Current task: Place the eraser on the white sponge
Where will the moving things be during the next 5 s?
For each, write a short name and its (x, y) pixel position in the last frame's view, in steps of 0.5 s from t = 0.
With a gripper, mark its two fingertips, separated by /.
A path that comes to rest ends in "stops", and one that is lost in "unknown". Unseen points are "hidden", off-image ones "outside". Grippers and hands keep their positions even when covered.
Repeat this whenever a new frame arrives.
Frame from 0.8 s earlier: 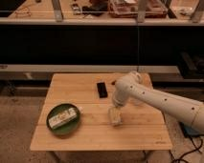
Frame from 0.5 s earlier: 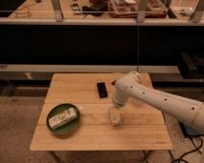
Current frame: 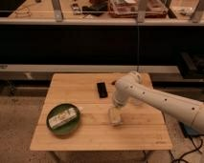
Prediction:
black eraser: (102, 90) (102, 90) (102, 90) (102, 90) (102, 90) (102, 90) (102, 90) (102, 90) (102, 90) (100, 92) (106, 98)
robot's right gripper: (112, 116)/(113, 98) (113, 116)/(113, 98) (113, 116)/(113, 98) (113, 116)/(113, 97) (114, 101)/(118, 84) (113, 96)/(119, 80) (106, 96)/(114, 82) (101, 96)/(111, 84) (97, 96)/(106, 84) (97, 94)/(102, 87) (104, 94)/(105, 93)

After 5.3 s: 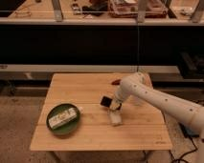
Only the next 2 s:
black eraser: (111, 103) (117, 119) (117, 115) (117, 113) (118, 108)
robot's right gripper: (111, 101)/(111, 100) (117, 115)/(117, 114) (116, 111)/(116, 110) (117, 114)/(116, 108) (119, 114)/(117, 96)

